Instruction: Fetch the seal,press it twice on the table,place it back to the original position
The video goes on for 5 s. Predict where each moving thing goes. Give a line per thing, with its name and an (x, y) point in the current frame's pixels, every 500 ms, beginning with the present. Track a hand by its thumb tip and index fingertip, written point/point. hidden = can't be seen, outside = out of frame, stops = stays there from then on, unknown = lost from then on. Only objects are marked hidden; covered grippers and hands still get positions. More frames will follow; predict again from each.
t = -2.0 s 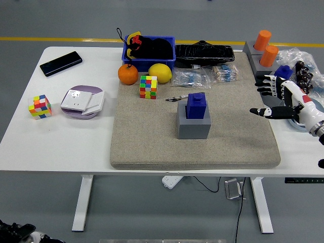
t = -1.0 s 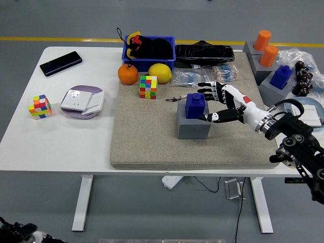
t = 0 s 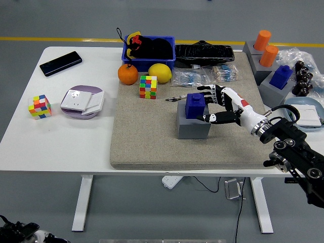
blue block-shaped seal: (195, 106) (195, 106) (194, 106) (194, 103) (197, 88) (240, 93) (246, 119) (243, 126) (230, 89) (195, 92) (192, 98)
right robot hand: (197, 117)/(197, 88) (194, 116)/(193, 89) (191, 115)/(191, 92) (190, 110)/(191, 89) (194, 96)/(194, 71) (237, 100)/(239, 77) (243, 125)/(245, 105) (240, 131)/(242, 111) (227, 96)/(230, 72) (192, 99)/(193, 75) (189, 104)/(189, 81)

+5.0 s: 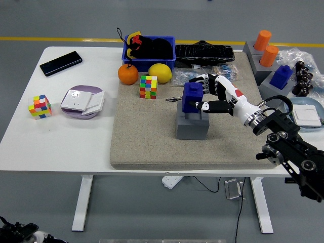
blue block-shaped seal: (192, 98) (197, 104) (195, 105) (195, 106) stops
right robot hand: (189, 104)/(189, 81) (194, 109)/(194, 88) (193, 110)/(192, 89) (192, 113)/(192, 91) (191, 116)/(189, 95) (189, 120)/(189, 89) (194, 110)/(197, 83) (202, 109)/(206, 82) (241, 109)/(247, 85) (282, 108)/(293, 87) outside

